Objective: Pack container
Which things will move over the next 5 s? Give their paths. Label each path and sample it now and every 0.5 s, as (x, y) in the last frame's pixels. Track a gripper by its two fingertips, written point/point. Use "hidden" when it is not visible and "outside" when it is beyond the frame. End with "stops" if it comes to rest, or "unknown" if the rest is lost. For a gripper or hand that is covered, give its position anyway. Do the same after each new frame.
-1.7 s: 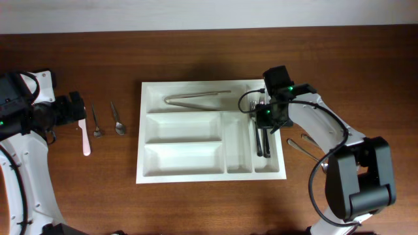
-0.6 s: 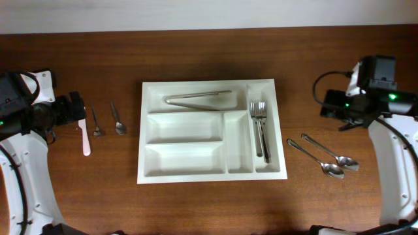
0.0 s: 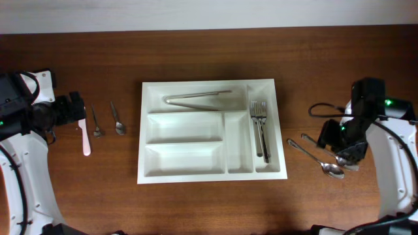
large metal spoon: (331, 153) (331, 153) (331, 153) (330, 153) (330, 153) (329, 153) (329, 154) (329, 155) (334, 134) (297, 125) (238, 130)
robot's right gripper: (318, 145)/(338, 154) (328, 148)/(345, 167) (353, 167)/(361, 187) (355, 158)/(363, 177) (352, 162)/(358, 176) (349, 163)/(353, 173) (352, 163)/(352, 163) (352, 161)/(352, 162) (367, 135)/(367, 135) (328, 111)/(328, 111) (249, 112)/(249, 112)

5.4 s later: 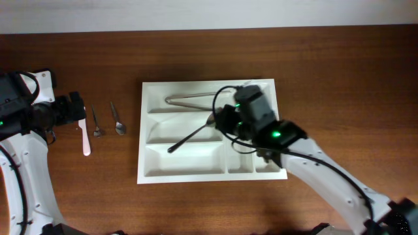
large metal spoon: (196, 133) (193, 142) (213, 147) (217, 145) (200, 140) (194, 135) (196, 138) (184, 133) (176, 121) (179, 128) (185, 132)
robot's right gripper: (218, 116)/(218, 116) (217, 129)/(217, 129) (242, 130)/(242, 130) (243, 129)/(244, 129) (214, 126)/(214, 127) (217, 121)/(217, 121) (219, 123)/(219, 123) (201, 110)/(201, 110) (199, 116)/(200, 116) (202, 124)/(202, 124) (204, 119)/(207, 124)

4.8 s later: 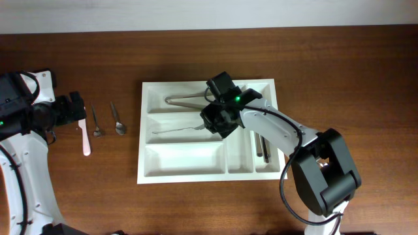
large metal spoon: (316, 161) (316, 161) (316, 161) (316, 161) (316, 161) (316, 161) (316, 161) (316, 161) (314, 163) (313, 169) (312, 173)
robot's right gripper: (206, 125)/(207, 126) (195, 97)/(201, 103) (267, 69)/(280, 72) (340, 85)/(355, 93) (354, 71)/(372, 82) (352, 132)/(373, 149) (327, 176)/(342, 196) (328, 168)/(340, 186) (327, 165)/(335, 177) (329, 169)/(331, 172) (329, 168)/(330, 170)

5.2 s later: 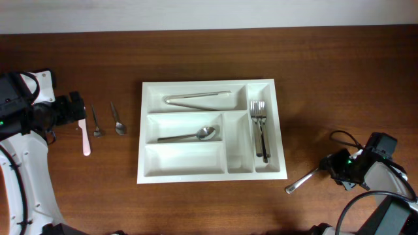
robot's right gripper: (326, 165)/(330, 171) (321, 155)/(331, 169) (319, 150)/(332, 167) (313, 162)/(325, 179) (316, 171)/(321, 181) (320, 175)/(324, 183) (320, 175)/(325, 183) (317, 179)/(324, 189) (326, 175)/(334, 187) (318, 157)/(329, 168) (315, 159)/(325, 170)

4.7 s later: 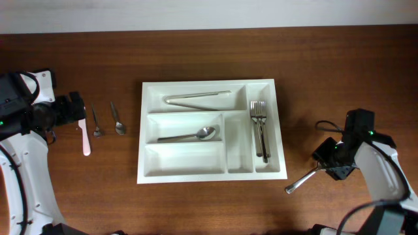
large metal spoon: (312, 174) (312, 174) (312, 174) (313, 173) (317, 170) (320, 166) (311, 160) (250, 143) hidden hidden hidden
robot's right gripper: (315, 157)/(326, 169) (310, 157)/(322, 168) (308, 162)/(319, 174) (311, 168)/(315, 172) (318, 171)/(318, 171) (321, 174)/(322, 174) (327, 145)/(327, 145) (241, 100)/(241, 100) (195, 116)/(195, 116) (190, 121)/(190, 121) (177, 120)/(177, 120)

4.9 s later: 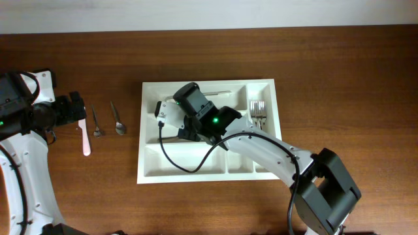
robot's left gripper: (46, 109)/(82, 101) (46, 109)/(82, 101) (46, 109)/(82, 101) (46, 109)/(82, 101) (46, 109)/(82, 101) (58, 115)/(92, 106) (52, 127)/(85, 112) (62, 134)/(88, 119) (65, 130)/(86, 122) (68, 132)/(86, 126) (73, 137)/(87, 132)
robot's right gripper: (178, 119)/(178, 119) (177, 125)/(177, 125) (176, 134)/(177, 131) (181, 118)/(191, 101) (287, 70)/(314, 71) (362, 75)/(391, 96) (366, 76)/(394, 98) stops

